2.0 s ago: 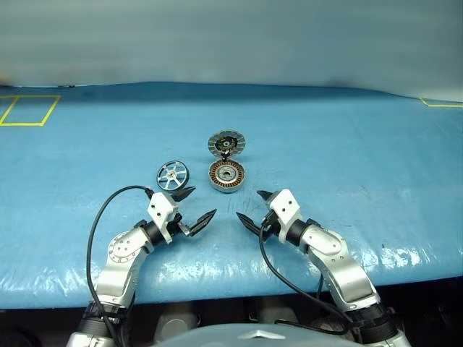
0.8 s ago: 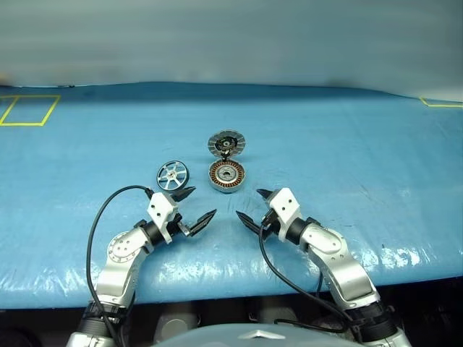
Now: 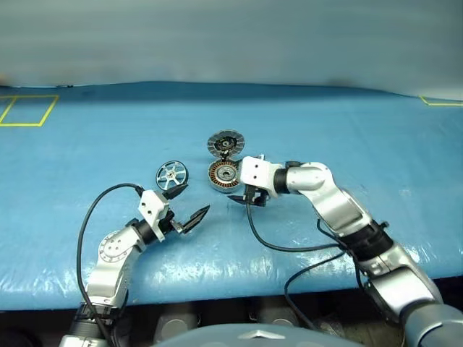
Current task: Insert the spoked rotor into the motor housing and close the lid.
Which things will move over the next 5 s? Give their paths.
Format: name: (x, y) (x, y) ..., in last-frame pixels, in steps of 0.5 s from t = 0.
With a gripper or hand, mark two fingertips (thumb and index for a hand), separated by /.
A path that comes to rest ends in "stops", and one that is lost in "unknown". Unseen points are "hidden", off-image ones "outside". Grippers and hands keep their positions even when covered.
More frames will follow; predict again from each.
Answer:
motor housing with copper coils: (227, 176) (227, 176) (227, 176) (227, 176) (228, 176) (233, 200) (231, 203) stops
round motor lid with circuit board: (226, 144) (226, 144) (226, 144) (226, 144) (229, 145) (235, 167) (231, 171) (228, 171) stops
left gripper: (188, 184)/(210, 205) (187, 192)/(209, 212) (187, 193)/(211, 213) (192, 194)/(215, 214) (198, 189)/(221, 210) (193, 193)/(216, 214) (194, 194)/(215, 215) (192, 196)/(214, 217) (194, 196)/(215, 218) (205, 196)/(224, 224) (213, 197)/(231, 224)
right gripper: (235, 164)/(227, 197) (226, 165)/(224, 200) (231, 163)/(230, 198) (229, 166)/(229, 200) (228, 172)/(227, 193) (233, 200)/(232, 221) (231, 202)/(232, 228) (233, 195)/(228, 226) (260, 184)/(246, 207) (285, 187)/(263, 194) (278, 189)/(261, 196)

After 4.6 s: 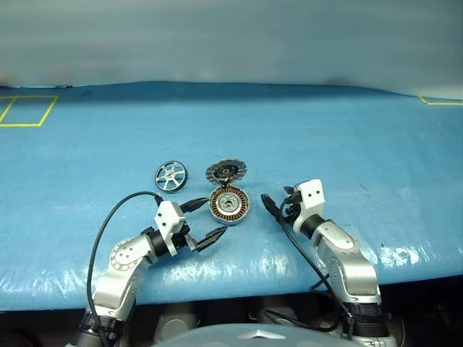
small dark washer: (266, 197) (265, 197) (264, 197) (256, 200) (230, 200) stops
left gripper: (209, 199)/(228, 226) (214, 196)/(231, 224) (219, 193)/(235, 223) (216, 193)/(234, 222) (206, 193)/(225, 221) (204, 195)/(223, 222) (203, 197)/(223, 223) stops
right gripper: (284, 187)/(261, 194) (277, 190)/(261, 196) (270, 193)/(261, 197) (259, 196)/(253, 200) (236, 195)/(229, 202) (232, 194)/(227, 201) (233, 196)/(228, 202) (232, 196)/(227, 203) (233, 194)/(224, 206) (231, 191)/(224, 201) (228, 190)/(226, 194)

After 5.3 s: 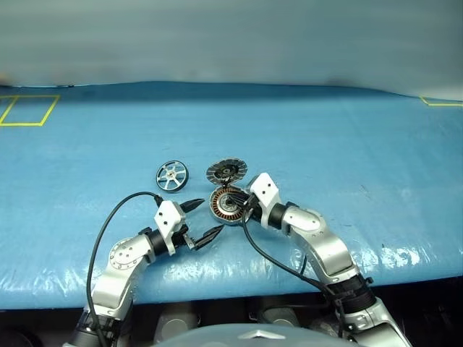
left gripper: (205, 200)/(224, 225) (205, 200)/(225, 225) (206, 199)/(225, 224) (205, 199)/(225, 225) (205, 200)/(225, 226) (206, 200)/(225, 226) (206, 200)/(225, 226) (199, 194)/(220, 219) (188, 186)/(210, 209) (177, 177)/(200, 199) (168, 165)/(187, 188)
right gripper: (229, 191)/(227, 194) (229, 194)/(227, 198) (222, 197)/(220, 201) (221, 193)/(220, 196) (224, 181)/(222, 185) (225, 188)/(224, 191) (227, 194)/(225, 197) (228, 198)/(227, 201) (230, 201)/(229, 204) (232, 204)/(232, 207) (233, 211)/(232, 214)

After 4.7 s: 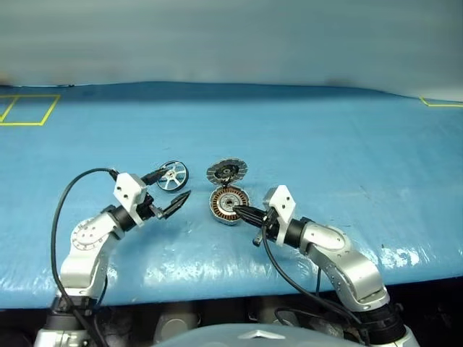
spoked rotor: (172, 176) (172, 176) (172, 176) (172, 176) (173, 176) (174, 176) (179, 176) (184, 176) stops
left gripper: (169, 168)/(191, 190) (168, 162)/(184, 187) (167, 158)/(178, 184) (167, 159)/(176, 184) (168, 164)/(175, 185) (170, 168)/(176, 186) (174, 169)/(179, 183) (179, 171)/(182, 181) (179, 172)/(179, 176) (181, 165)/(181, 174) (186, 164)/(185, 178)
right gripper: (234, 207)/(233, 210) (233, 213)/(232, 216) (232, 218)/(231, 221) (233, 219)/(232, 222) (233, 219)/(233, 222) (234, 220)/(233, 223) (234, 222)/(234, 224) (235, 223)/(234, 226) (236, 224)/(235, 226) (236, 225)/(235, 228) (236, 228)/(236, 230)

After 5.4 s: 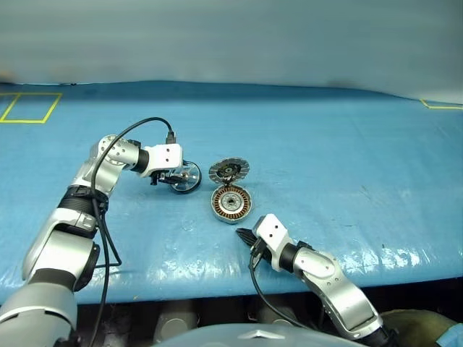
spoked rotor: (185, 177) (185, 178) (187, 177) (186, 183) (183, 192) (217, 195) (229, 193) (230, 195) (233, 200) stops
left gripper: (188, 163)/(187, 180) (187, 171)/(185, 187) (190, 169)/(187, 184) (187, 175)/(184, 190) (182, 184)/(179, 200) (215, 187)/(214, 202) (226, 184)/(224, 198) (228, 184)/(227, 200) (230, 183)/(228, 201) (216, 188)/(214, 207) (205, 201)/(211, 217)
right gripper: (237, 229)/(236, 231) (237, 229)/(237, 231) (233, 224)/(232, 226) (236, 223)/(235, 225) (241, 221)/(240, 224) (245, 218)/(245, 220) (244, 220)/(243, 223) (241, 221)/(240, 224) (239, 221)/(238, 224) (237, 222)/(236, 224) (240, 219)/(240, 222)

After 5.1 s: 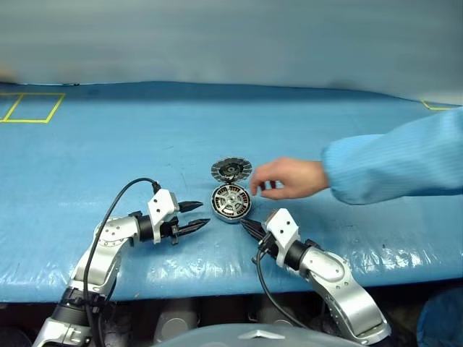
spoked rotor: (231, 201) (232, 201) (232, 200) hidden hidden hidden (234, 199) (246, 190) (286, 173) (303, 181) (293, 192)
right gripper: (241, 219)/(240, 221) (242, 219)/(241, 221) (242, 218)/(241, 220) (242, 218)/(241, 221) (246, 219)/(245, 222) (256, 219)/(255, 222) stops
hand on the left: (261, 194)/(252, 194) (237, 207)/(219, 201) (239, 206)/(219, 201) (236, 202)/(218, 196) (238, 201)/(219, 196) (239, 202)/(219, 195) (242, 201)/(219, 193) (255, 190)/(237, 183) (298, 165)/(283, 160) (310, 181)/(301, 177) (294, 188)/(289, 190)
hand on the right: outside outside (394, 259)/(377, 267) (230, 198)/(211, 207) (230, 197)/(209, 202) (232, 200)/(210, 200) (236, 199)/(214, 199) (284, 201)/(265, 205) (436, 270)/(424, 268) (454, 313)/(438, 317) outside

